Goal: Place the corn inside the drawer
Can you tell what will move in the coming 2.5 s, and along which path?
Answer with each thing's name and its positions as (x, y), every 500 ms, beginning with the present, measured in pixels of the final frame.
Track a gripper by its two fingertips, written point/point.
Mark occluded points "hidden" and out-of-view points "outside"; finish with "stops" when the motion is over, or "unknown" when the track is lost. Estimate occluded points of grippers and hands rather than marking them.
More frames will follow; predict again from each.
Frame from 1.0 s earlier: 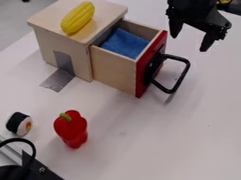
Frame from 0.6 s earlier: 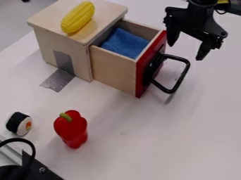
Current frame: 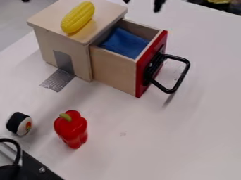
yellow toy corn: (78, 17) (78, 17) (80, 18) (86, 19) (124, 26) (140, 39)
black robot gripper: (127, 3)/(156, 12) (87, 6)/(115, 9) (69, 14)/(94, 20) (75, 22)/(96, 29) (113, 30)/(133, 37) (130, 36)/(153, 45)

